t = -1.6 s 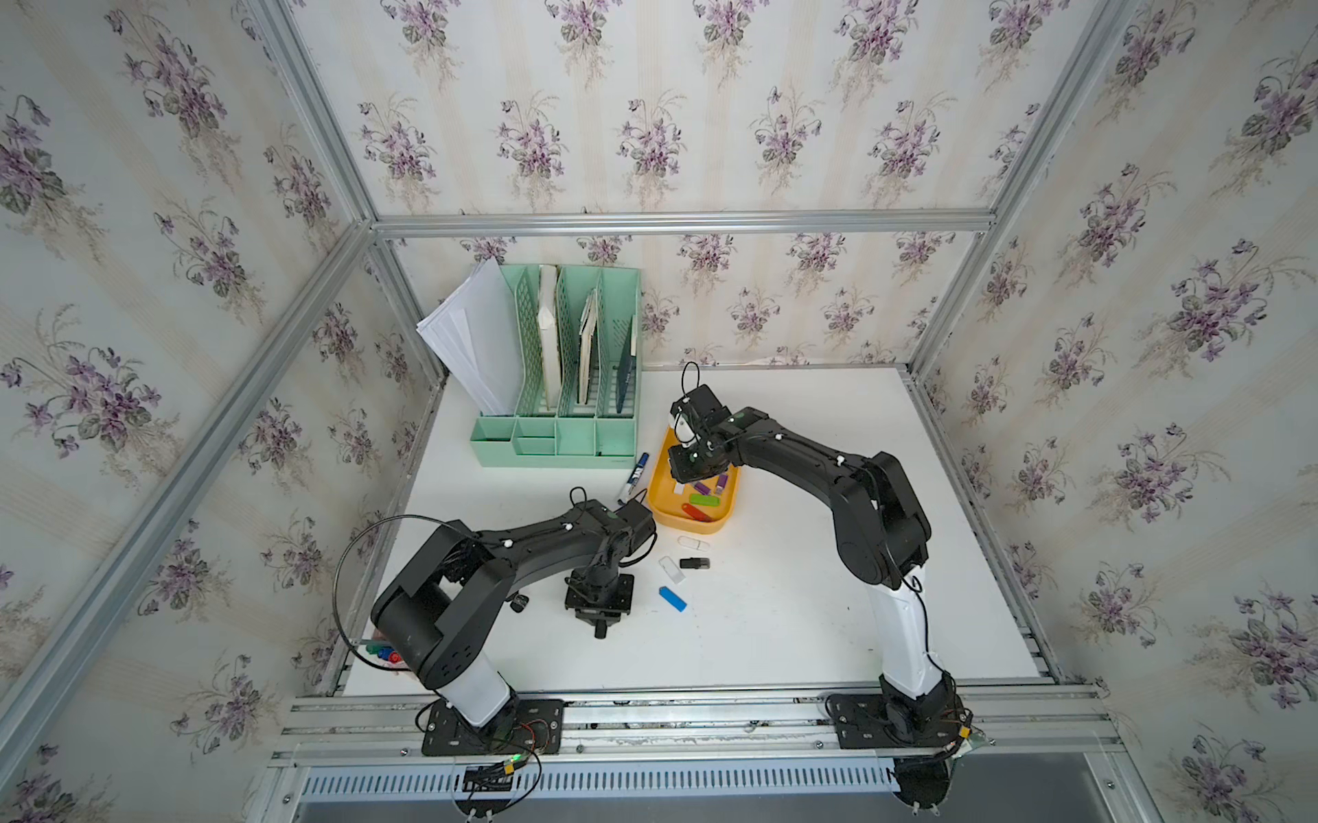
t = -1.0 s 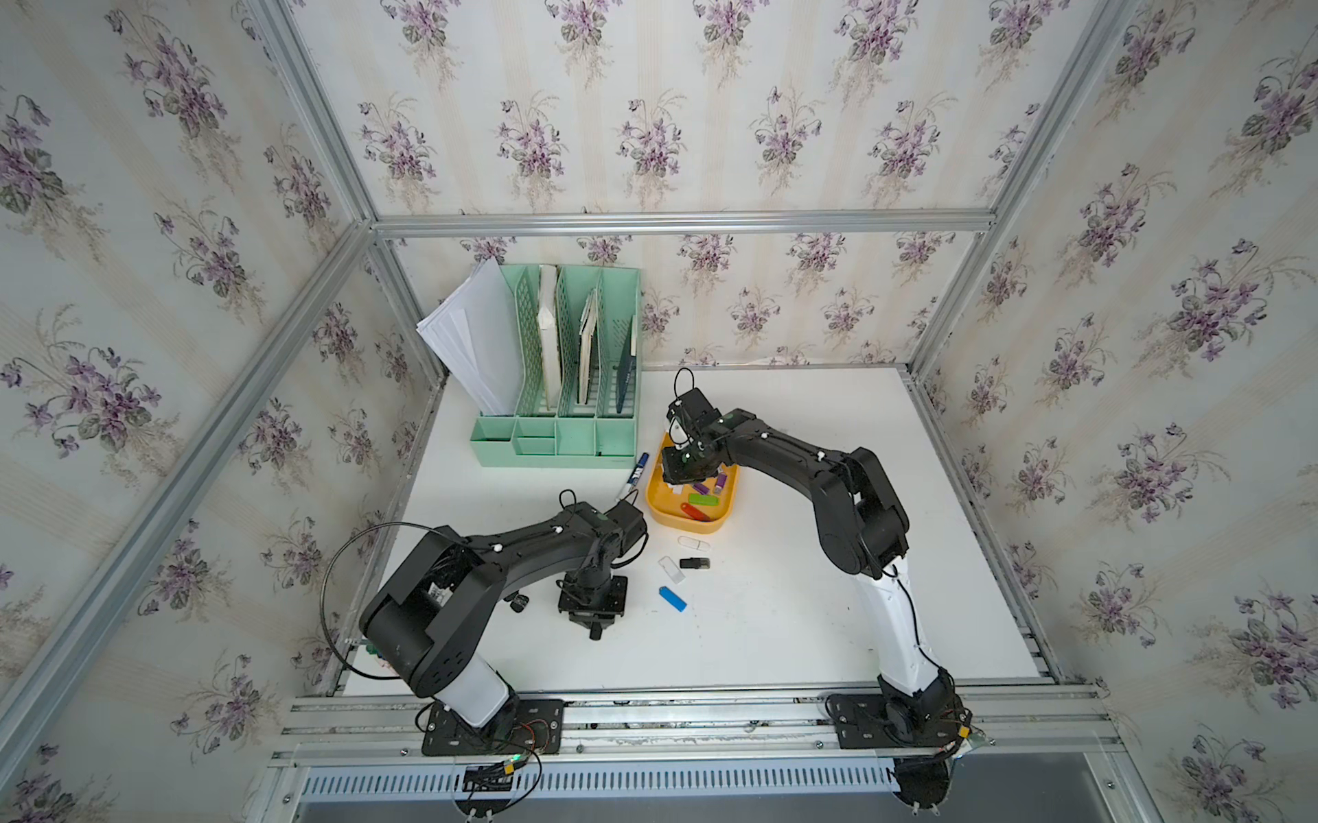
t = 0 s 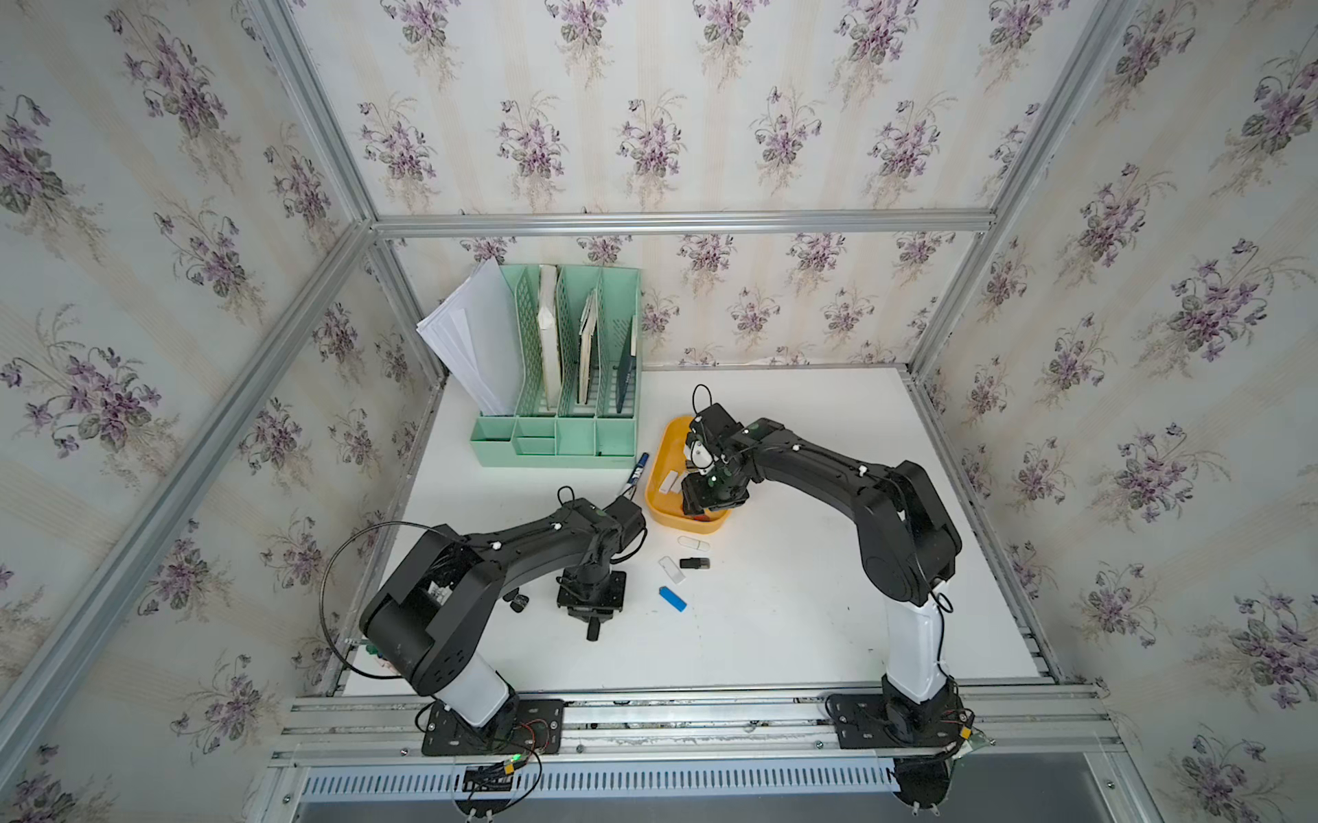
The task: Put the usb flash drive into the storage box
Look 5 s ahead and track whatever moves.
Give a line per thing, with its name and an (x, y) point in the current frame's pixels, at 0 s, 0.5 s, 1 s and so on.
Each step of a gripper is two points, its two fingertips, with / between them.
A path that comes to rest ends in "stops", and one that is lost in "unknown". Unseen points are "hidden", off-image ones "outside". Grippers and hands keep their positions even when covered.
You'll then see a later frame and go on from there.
black usb flash drive: (593, 630) (590, 632) (588, 634) (595, 624) (616, 577) (650, 516) (672, 484) stops
robot's left gripper: (588, 618)/(603, 620) (588, 616)/(603, 617) (582, 627)/(599, 628) (586, 631)/(601, 632) (600, 591)/(614, 591) (652, 496)/(665, 499) (672, 479)/(683, 483) (674, 474)/(686, 478) (672, 475)/(684, 480) (664, 456)/(686, 464) (617, 495)/(640, 501)
robot's right gripper: (685, 511)/(710, 506) (684, 544)/(709, 536) (707, 513)/(735, 508) (727, 517)/(755, 512) (736, 520)/(765, 517) (770, 516)/(800, 518) (781, 521)/(812, 525) (788, 524)/(819, 529) (789, 527)/(820, 532) (783, 538)/(814, 543) (769, 525)/(800, 530)

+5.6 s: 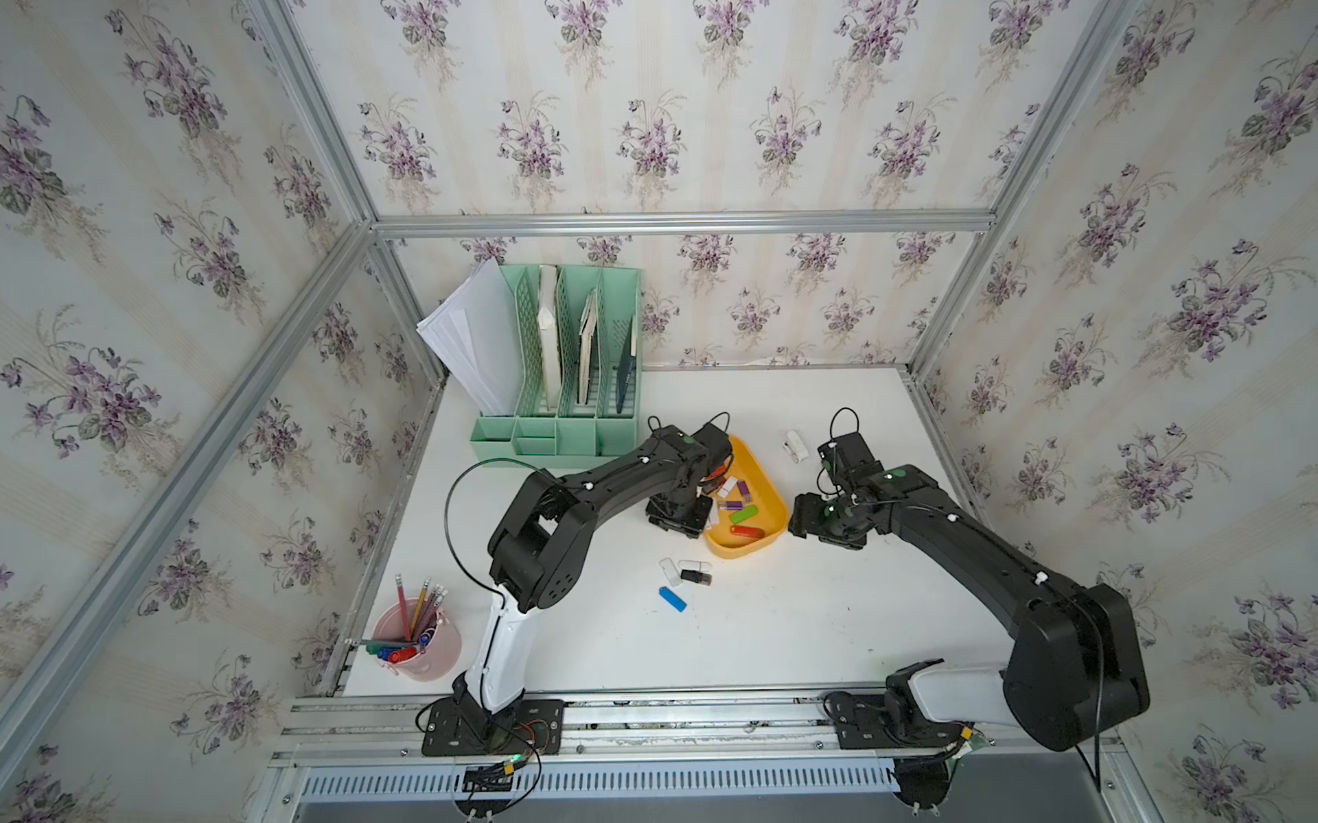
black usb flash drive: hidden (706, 492) (706, 492) (706, 492) (695, 486) (690, 484) (686, 488) hidden hidden (727, 508) (728, 508)
robot's left gripper: (669, 527)/(692, 535) (669, 505)/(694, 510) (664, 445)/(688, 447) (655, 436)/(680, 438) (651, 454)/(675, 457) (653, 457)/(687, 464) (640, 474)/(685, 486) (653, 505)/(700, 517) (686, 511)/(735, 522) (652, 512)/(703, 522) (648, 496)/(697, 505)
robot's right gripper: (790, 527)/(825, 536) (825, 520)/(862, 535) (825, 532)/(862, 548) (815, 543)/(851, 557) (796, 473)/(827, 487) (805, 489)/(839, 503) (813, 497)/(847, 511) (789, 531)/(826, 542) (773, 570)/(820, 583) (795, 541)/(843, 558) (826, 509)/(874, 530)

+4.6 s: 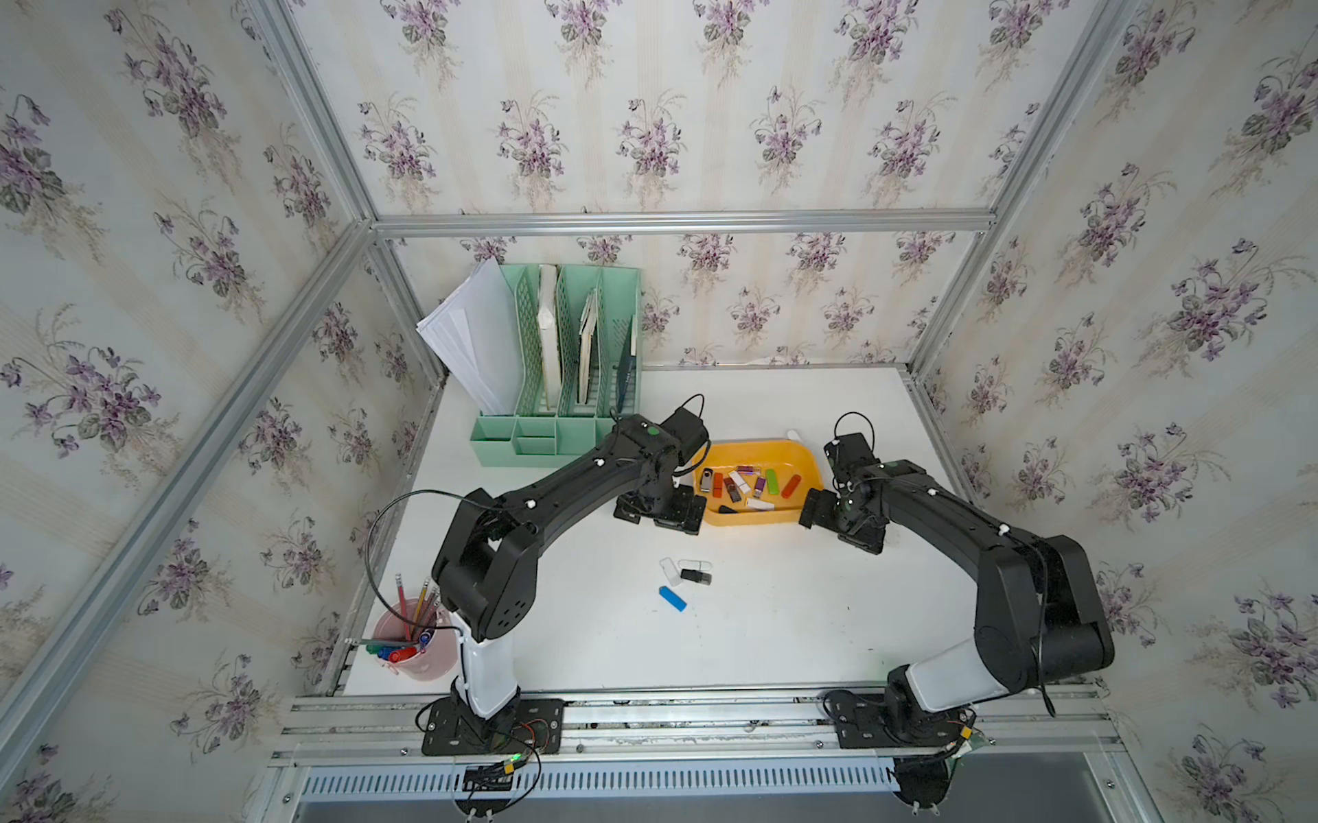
robot's left gripper: (641, 520)/(692, 531) (659, 475)/(708, 483) (671, 459)/(717, 471) (675, 492)/(720, 509) (687, 501)/(733, 518) (697, 492)/(745, 506) (590, 525)/(641, 530) (558, 554)/(612, 554) (540, 565)/(595, 560) stops
robot's right gripper: (806, 524)/(854, 543) (825, 514)/(872, 534) (819, 534)/(866, 555) (811, 508)/(856, 527) (803, 484)/(846, 501) (798, 469)/(842, 485) (718, 545)/(760, 542) (668, 606)/(704, 593) (658, 603)/(683, 592) (665, 604)/(681, 596) (670, 602)/(679, 598)

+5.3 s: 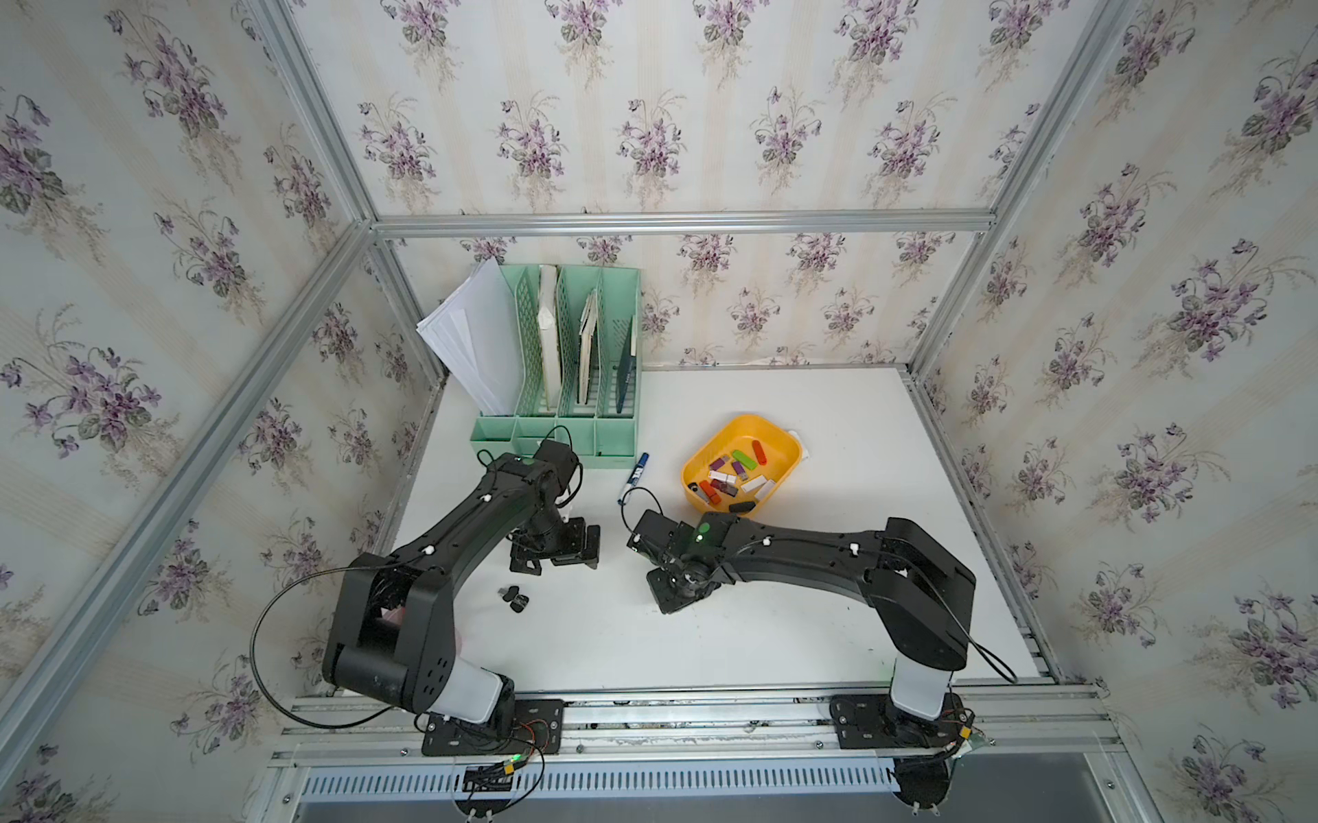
robot's right gripper: (667, 597)/(676, 593) (704, 499)/(714, 498) (747, 443)/(756, 443) (745, 437)/(753, 435) (744, 443)/(752, 442) (740, 440)/(758, 437) (692, 536)/(718, 521) (681, 577)/(704, 562) (685, 583)/(710, 568) (691, 593)/(716, 579) (683, 595)/(707, 582)

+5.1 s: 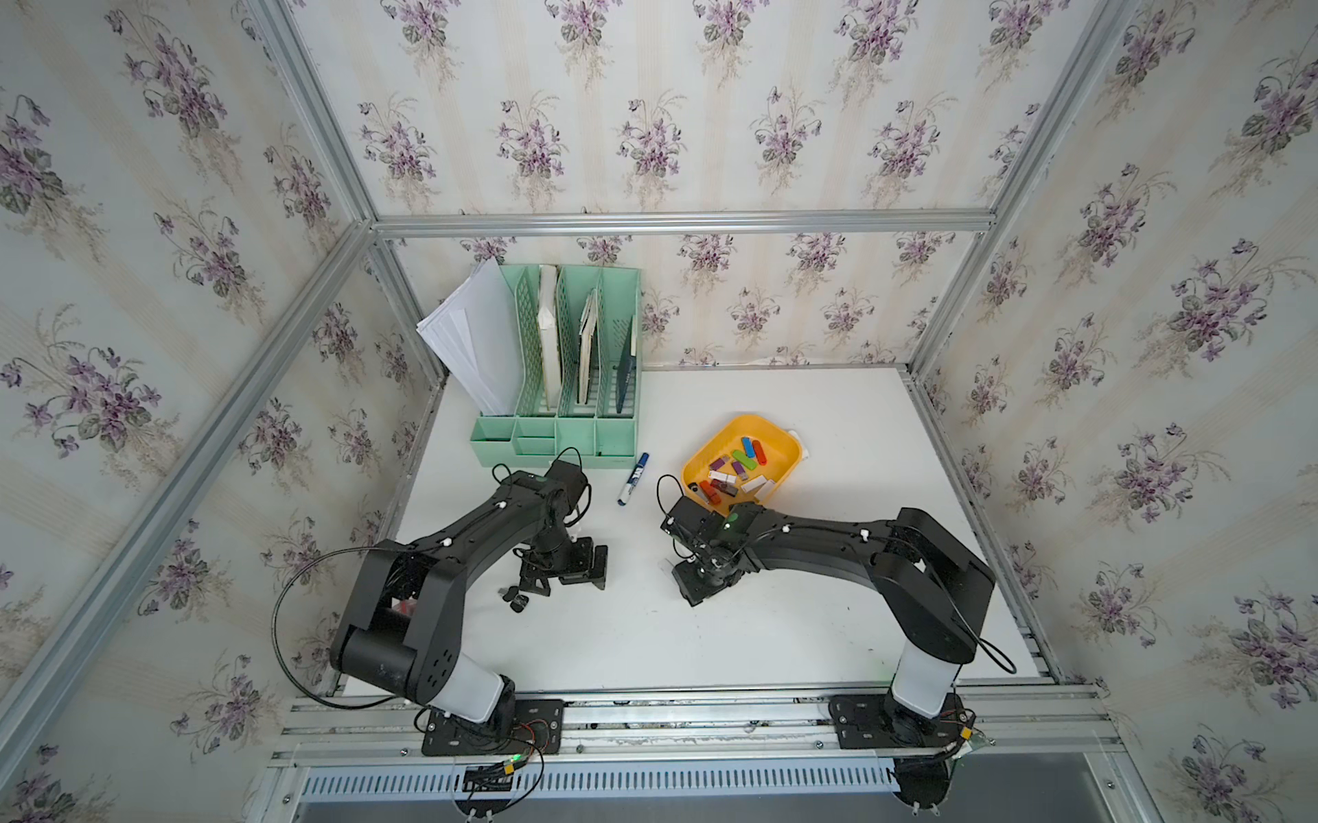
robot's right gripper: (684, 594)/(707, 581) (685, 582)/(703, 572) (689, 584)/(702, 576) (691, 584)/(700, 578) (696, 516)/(707, 512) (740, 452)/(750, 449) (758, 449)/(768, 446) (768, 461)/(778, 457) (768, 464)/(784, 457) (715, 469)/(737, 459) (666, 575)/(687, 560)

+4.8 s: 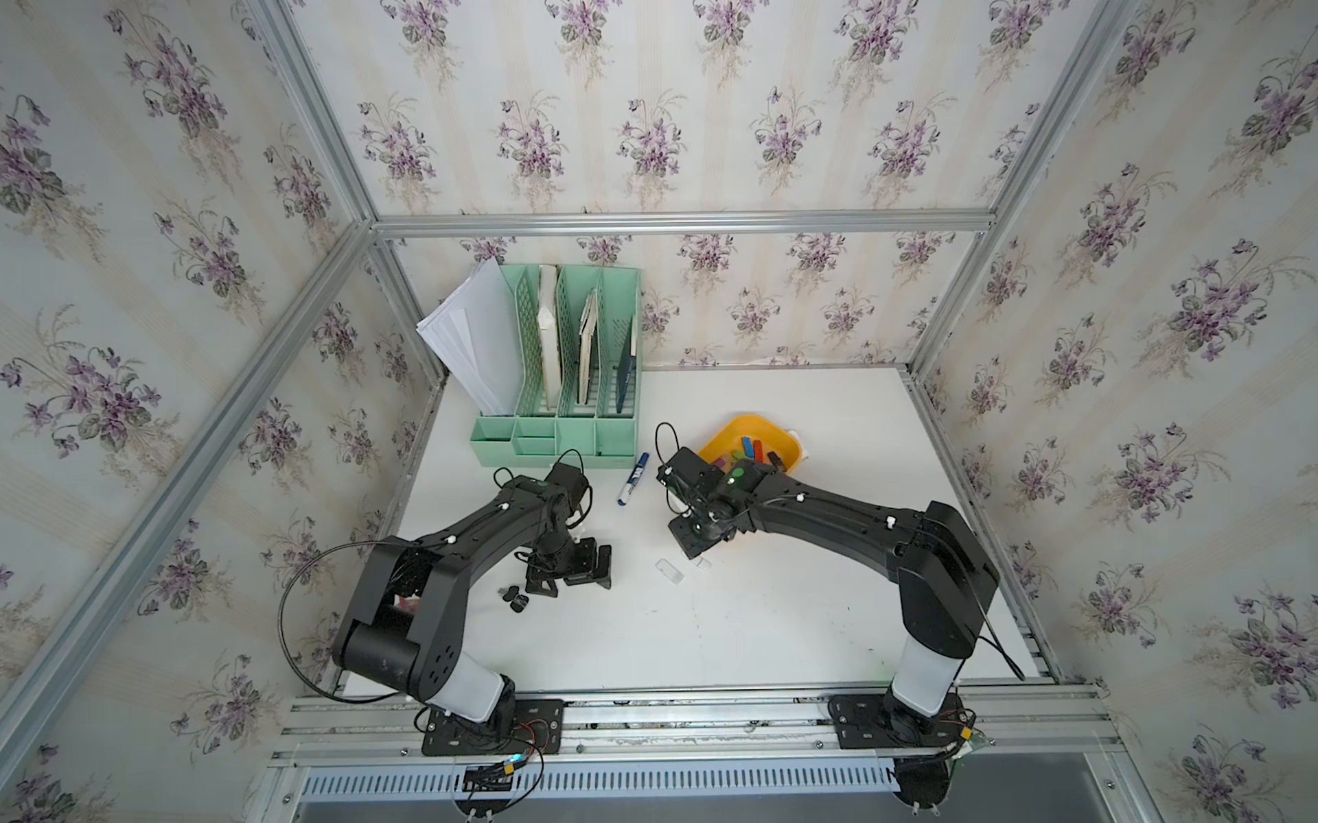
robot's right gripper: (681, 543)/(703, 529) (660, 583)/(680, 569) (659, 584)/(678, 570) (663, 579)/(676, 570) (666, 572)/(675, 566) (701, 492)/(711, 488) (741, 459)/(751, 456) (729, 464)/(739, 462) (757, 462)/(767, 459) stops

